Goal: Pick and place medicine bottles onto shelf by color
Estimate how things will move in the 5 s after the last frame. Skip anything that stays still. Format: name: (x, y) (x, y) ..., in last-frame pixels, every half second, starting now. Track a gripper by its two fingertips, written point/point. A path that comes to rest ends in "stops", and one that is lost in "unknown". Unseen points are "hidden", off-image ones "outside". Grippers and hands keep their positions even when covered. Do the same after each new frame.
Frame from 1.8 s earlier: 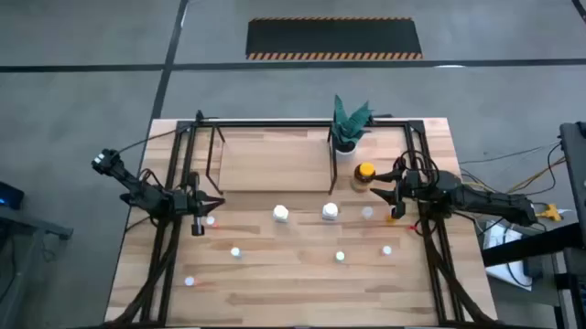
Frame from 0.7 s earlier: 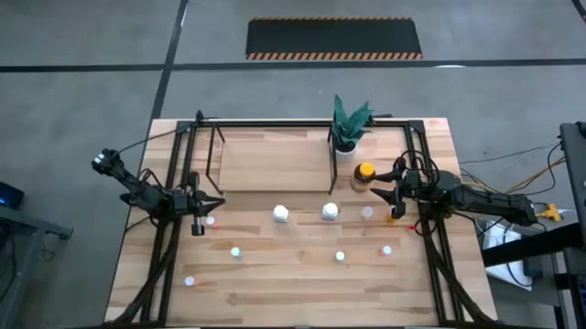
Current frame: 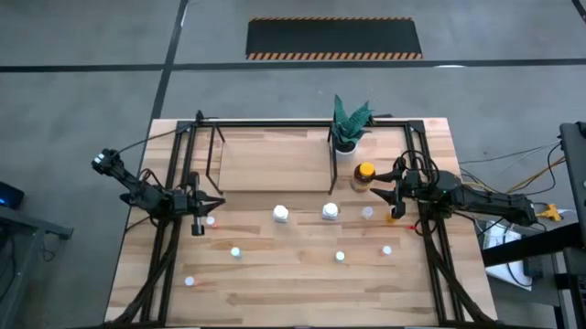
robot's left gripper: (228, 203)/(228, 203) (228, 203)/(228, 203) (227, 202)/(227, 202) (209, 183)/(209, 184) (206, 178)/(206, 178) (217, 177)/(217, 177) (258, 181)/(258, 181) (301, 214)/(301, 214) (298, 211)/(298, 212) (288, 204)/(290, 219) (285, 204)/(286, 219)
robot's right gripper: (370, 189)/(371, 179) (370, 189)/(371, 179) (370, 189)/(370, 180) (375, 180)/(374, 172) (375, 180)/(374, 172) (374, 181)/(375, 171) (381, 175)/(382, 165) stops

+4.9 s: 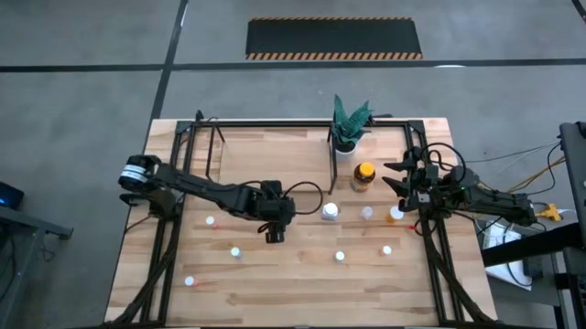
white square medicine bottle: hidden hidden hidden hidden (268, 167) (251, 145) (247, 149) stops
robot's left gripper: (286, 205)/(287, 221) (280, 204)/(281, 218) (280, 207)/(281, 216) (283, 196)/(283, 207) (263, 152)/(265, 163) (247, 136)/(250, 145) (245, 142)/(246, 151) (244, 142)/(245, 151) (242, 141)/(244, 153) (240, 141)/(242, 153) (244, 136)/(246, 149)

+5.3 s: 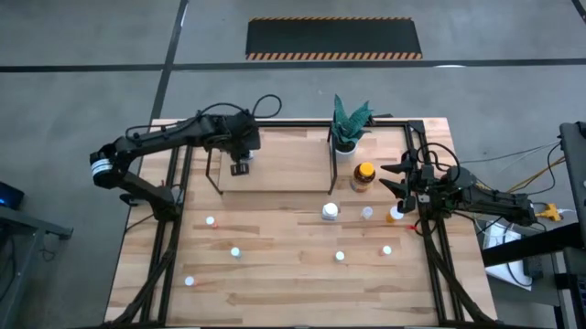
robot's left gripper: (249, 150)/(249, 152) (242, 157)/(242, 157) (238, 151)/(238, 151) (247, 147)/(247, 147) (247, 157)/(247, 158) (238, 150)/(239, 150) (244, 144)/(244, 144) (244, 139)/(244, 139) (241, 141)/(241, 141) (239, 141)/(239, 141) (235, 141)/(235, 141)

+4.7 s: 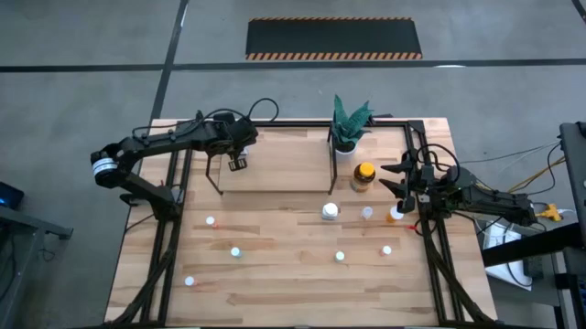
robot's left gripper: (237, 141)/(237, 141) (235, 140)/(235, 141) (252, 140)/(252, 140) (245, 202)/(245, 202) (209, 213)/(217, 218) (203, 217)/(213, 222) (200, 214)/(210, 221) (199, 203)/(204, 214) (198, 205)/(201, 216) (196, 212)/(199, 223) (202, 216)/(210, 226)

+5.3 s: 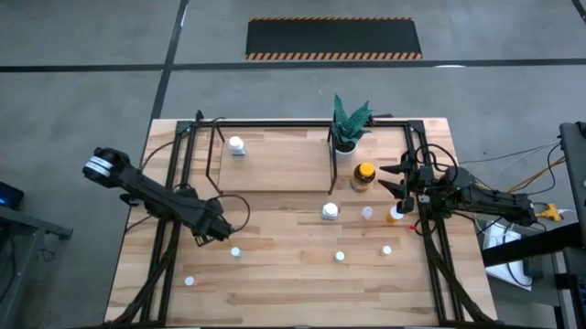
small pink bottle with white cap: hidden hidden hidden (267, 195) (268, 172) (265, 168) stops
robot's left gripper: (195, 211)/(199, 222) (194, 213)/(197, 221) (207, 221)/(208, 224) (260, 199)/(261, 202) (264, 164)/(267, 165) (263, 165)/(267, 166) (263, 165)/(265, 165) (262, 165)/(266, 166) (262, 166)/(270, 168) (257, 161)/(266, 164) (268, 164)/(275, 173)
robot's right gripper: (376, 180)/(377, 169) (376, 180)/(377, 170) (376, 180)/(377, 169) (376, 180)/(377, 169) (376, 180)/(377, 170) (376, 180)/(377, 170) (376, 180)/(377, 170) (376, 180)/(377, 170) (376, 180)/(377, 170) (376, 180)/(377, 170) (380, 191)/(378, 179)

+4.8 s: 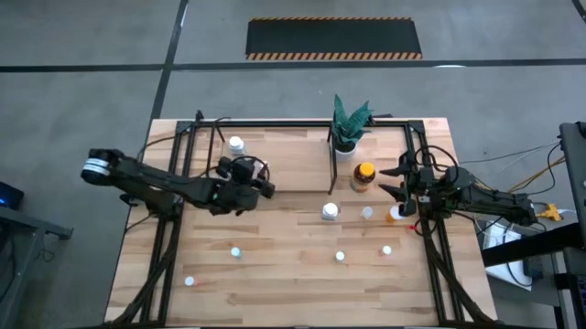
white square medicine bottle: (330, 212) (330, 212) (330, 212) (330, 212) (330, 212) hidden hidden hidden hidden (309, 214) (294, 186)
robot's left gripper: (258, 159)/(267, 164) (283, 201)/(282, 213) (274, 195)/(273, 208) (262, 187)/(262, 199) (259, 185)/(259, 197) stops
robot's right gripper: (377, 186)/(377, 175) (375, 191)/(373, 179) (353, 199)/(349, 186) (337, 223)/(334, 212) (330, 230)/(330, 219) (327, 223)/(328, 207) (326, 220)/(328, 204) (326, 218)/(328, 205) (325, 226)/(326, 216) (312, 221)/(312, 210) (296, 183)/(297, 173)

